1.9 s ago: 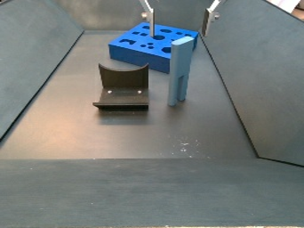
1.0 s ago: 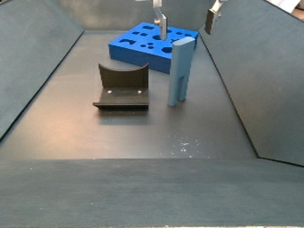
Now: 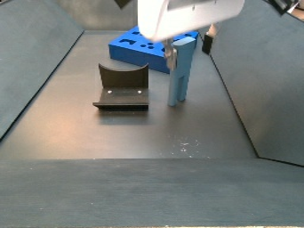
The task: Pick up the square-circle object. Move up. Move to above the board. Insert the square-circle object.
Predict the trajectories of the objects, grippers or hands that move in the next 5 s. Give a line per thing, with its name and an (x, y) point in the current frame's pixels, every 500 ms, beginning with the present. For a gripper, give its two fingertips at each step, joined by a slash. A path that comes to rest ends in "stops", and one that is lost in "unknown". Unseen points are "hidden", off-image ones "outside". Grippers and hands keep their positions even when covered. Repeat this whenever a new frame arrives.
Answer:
light blue square-circle peg: (181, 71) (181, 71) (182, 70) (184, 69) (181, 68) (183, 57) (188, 36) (193, 15) hidden hidden hidden
gripper: (174, 67)/(204, 54) (163, 62)/(194, 52) (174, 63)/(187, 58) (176, 61)/(189, 56) (174, 60)/(187, 55) (176, 48)/(190, 44) (178, 28)/(193, 24) outside outside outside outside

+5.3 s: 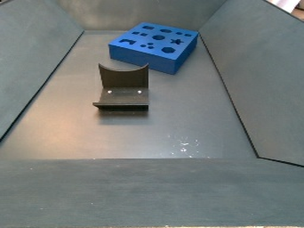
light blue square-circle peg: hidden hidden (174, 0) (183, 0) (188, 1) (189, 3) (187, 4) (185, 7) (186, 9) stops

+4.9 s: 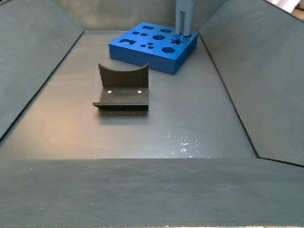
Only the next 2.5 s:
light blue square-circle peg: (184, 10) (188, 10) (184, 13) (185, 20) (185, 24) (185, 25)
gripper: outside outside outside/(190, 1) (182, 8)/(191, 10) (182, 13)/(191, 15) (181, 13)/(191, 15)

